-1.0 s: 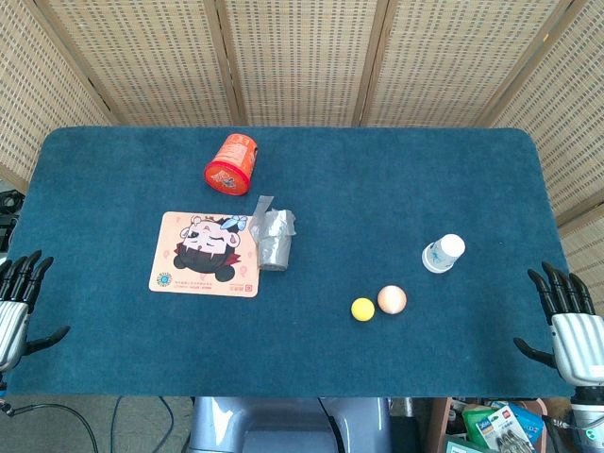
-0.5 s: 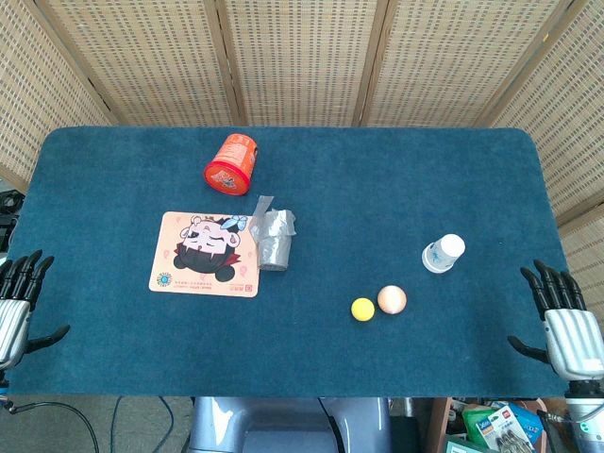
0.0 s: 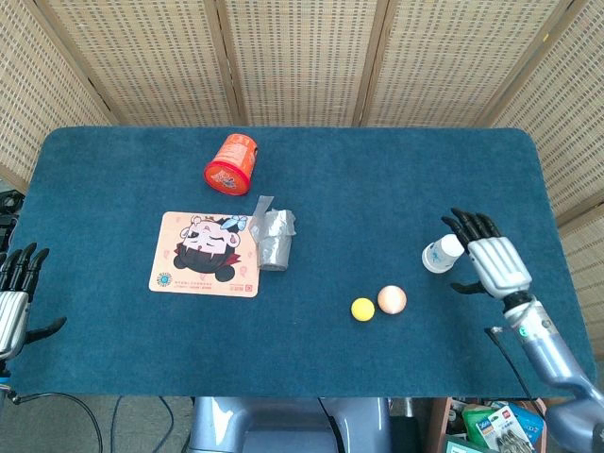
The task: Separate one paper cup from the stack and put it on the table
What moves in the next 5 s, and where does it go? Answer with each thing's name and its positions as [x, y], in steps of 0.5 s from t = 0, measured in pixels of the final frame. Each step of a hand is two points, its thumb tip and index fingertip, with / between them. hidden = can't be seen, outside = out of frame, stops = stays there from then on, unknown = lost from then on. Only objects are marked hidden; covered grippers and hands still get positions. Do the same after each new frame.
stack of white paper cups: [443, 254] [443, 254] [442, 255] [428, 254] [380, 252] [312, 254] [278, 254] [279, 252] [285, 250] [290, 248] [293, 247]
single white paper cup: [441, 256] [441, 256] [440, 256] [425, 255] [376, 253] [308, 255] [274, 255] [275, 253] [281, 251] [287, 249] [289, 248]
left robot hand: [65, 318]/[48, 249] [67, 316]/[51, 248] [69, 316]/[53, 248] [71, 315]/[56, 247] [84, 298]/[73, 230] [128, 268]/[126, 203] [192, 260]/[200, 203] [239, 259]/[253, 218] [254, 254]/[267, 226] [259, 250]/[268, 231] [262, 249]/[271, 233]
right robot hand: [451, 285]/[443, 218] [445, 272]/[436, 217] [443, 266]/[438, 234] [428, 263]/[428, 237] [384, 261]/[385, 233] [319, 258]/[322, 232] [286, 254]/[293, 231] [288, 250]/[294, 228] [294, 248]/[301, 228] [300, 246]/[306, 226] [303, 246]/[309, 226]

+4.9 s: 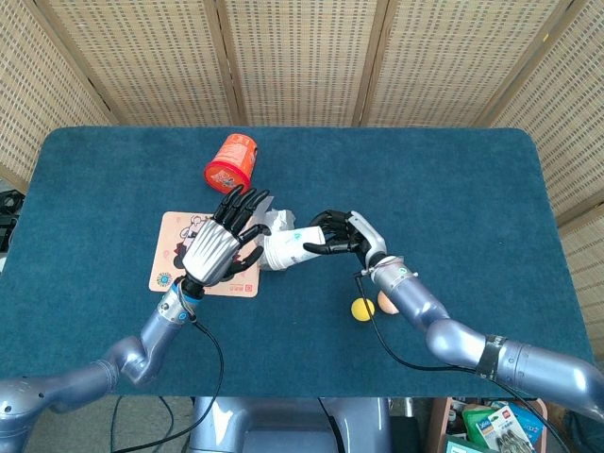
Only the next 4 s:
stack of white paper cups: [293, 247] [294, 248] [298, 246] [300, 243] [307, 240] [330, 241] [366, 243] [408, 233] [455, 210]
single white paper cup: [289, 248] [291, 249] [293, 247] [289, 244] [283, 243] [223, 241] [156, 245] [144, 253] [149, 249]
left robot hand: [261, 248]/[270, 233] [265, 250]/[277, 232] [266, 247]/[277, 236] [264, 245]/[273, 234] [258, 240]/[266, 231] [209, 233]/[215, 227] [158, 235]/[162, 230] [131, 251]/[130, 230] [91, 270]/[77, 214]
right robot hand: [303, 245]/[309, 226] [304, 246]/[310, 226] [308, 244]/[313, 225] [311, 244]/[317, 225] [318, 242]/[324, 223] [340, 243]/[346, 224] [372, 248]/[376, 226] [407, 262]/[409, 227] [447, 284]/[449, 225]

